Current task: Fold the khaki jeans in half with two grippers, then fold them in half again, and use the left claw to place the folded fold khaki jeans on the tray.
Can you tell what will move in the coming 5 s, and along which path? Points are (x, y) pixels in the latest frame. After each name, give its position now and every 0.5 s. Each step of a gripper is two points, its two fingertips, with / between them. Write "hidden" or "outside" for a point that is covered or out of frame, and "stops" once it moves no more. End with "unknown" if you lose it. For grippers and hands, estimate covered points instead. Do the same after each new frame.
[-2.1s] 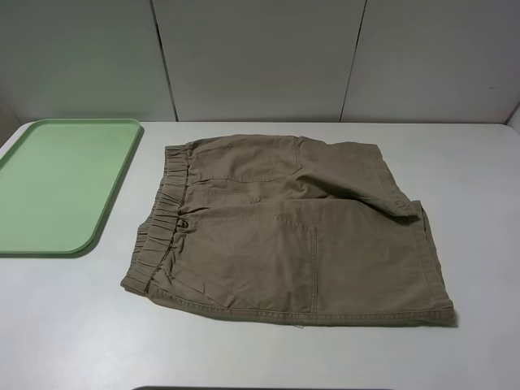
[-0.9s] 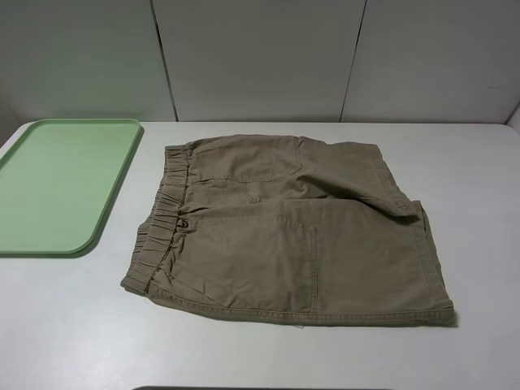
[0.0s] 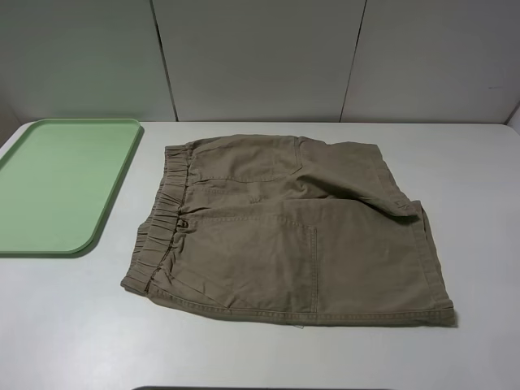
left gripper: outside outside outside outside outside (73, 175)/(45, 268) (91, 216)/(57, 303) (89, 236)/(55, 319) (105, 245)/(69, 323) (124, 249)/(89, 323) (127, 240)/(99, 314)
right gripper: outside outside outside outside (485, 217)/(477, 313) (429, 209)/(425, 303) (411, 229)/(414, 323) (411, 251)/(421, 342) (407, 252)/(420, 337) (400, 250)/(414, 329) (392, 254)/(404, 332)

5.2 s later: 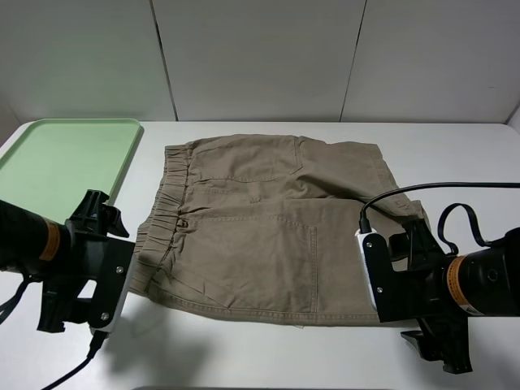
khaki jeans: (288, 232) (288, 232) (288, 233) (288, 233) (288, 233) (288, 233) (288, 233) (286, 231) (283, 227) (280, 224) (293, 232)
left gripper: (128, 236)/(102, 310) (141, 245)/(118, 310) (149, 256)/(133, 300) (152, 269)/(147, 282) (153, 271)/(150, 278) (153, 271)/(150, 278) (153, 271)/(150, 278) (154, 270)/(151, 277) (155, 268)/(153, 275) (156, 267)/(154, 273) (145, 273)/(144, 280)
right gripper: (389, 255)/(401, 333) (394, 253)/(403, 329) (398, 261)/(403, 314) (399, 277)/(401, 291) (405, 280)/(406, 287) (400, 275)/(406, 307) (394, 270)/(406, 327) (399, 265)/(409, 312) (407, 259)/(412, 286) (416, 253)/(416, 260) (458, 242)/(459, 249)

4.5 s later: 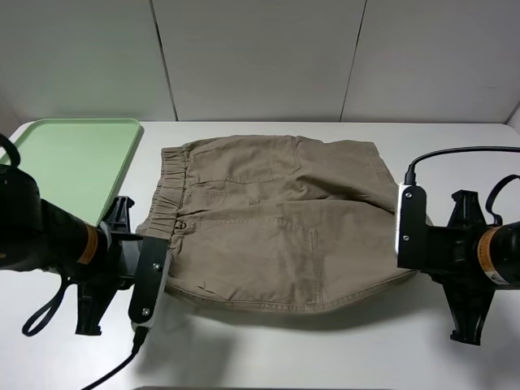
khaki jeans: (280, 223) (294, 232) (307, 241) (282, 219) (251, 219) (256, 223) stops
left gripper: (156, 266)/(154, 273) (145, 273)/(144, 280) (133, 280)/(133, 287) (103, 222)/(101, 228) (73, 177)/(71, 184) (64, 178)/(68, 206) (66, 157)/(70, 185) (69, 139)/(71, 162) outside outside outside
right gripper: (416, 253)/(416, 259) (459, 241)/(461, 249) (503, 230)/(505, 239) (451, 186)/(448, 193) (392, 164)/(390, 170) (382, 187)/(387, 206) (393, 158)/(398, 183) (405, 128)/(409, 155) outside outside outside

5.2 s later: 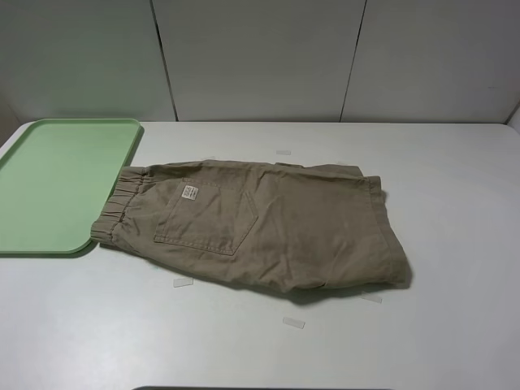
right gripper: outside outside outside outside outside outside outside (384, 124)/(420, 132) (360, 133)/(380, 134) (356, 170)/(374, 166) (350, 196)/(367, 189)

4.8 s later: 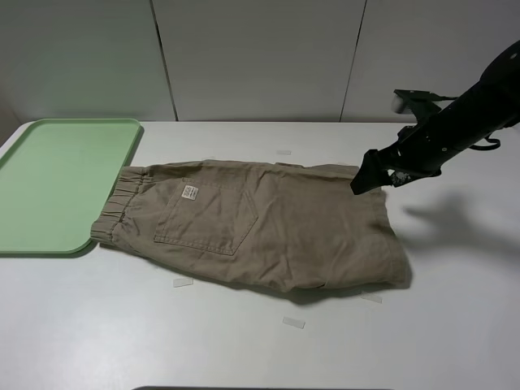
khaki jeans: (257, 224) (255, 224) (253, 223) (250, 223) (246, 223) (258, 230) (362, 234) (382, 225) (357, 219) (328, 216) (305, 215)
right gripper: (353, 193)/(370, 186) (346, 201)/(362, 194) (338, 209)/(355, 202) (330, 217)/(348, 209) (330, 218)/(337, 213) (354, 221)/(359, 227) (436, 205)/(461, 215) (439, 173)/(472, 183) (373, 155)/(401, 166) (313, 135)/(337, 157) (266, 133)/(290, 162)

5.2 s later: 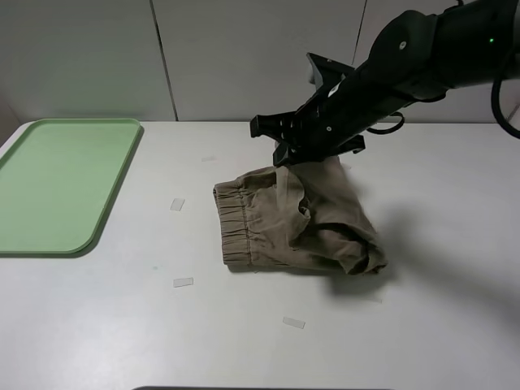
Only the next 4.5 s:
right gripper: (252, 136)/(276, 165) (236, 138)/(254, 161) (233, 149)/(249, 162) (245, 165)/(261, 166) (366, 140)/(379, 144) (461, 131)/(480, 138) outside outside outside outside

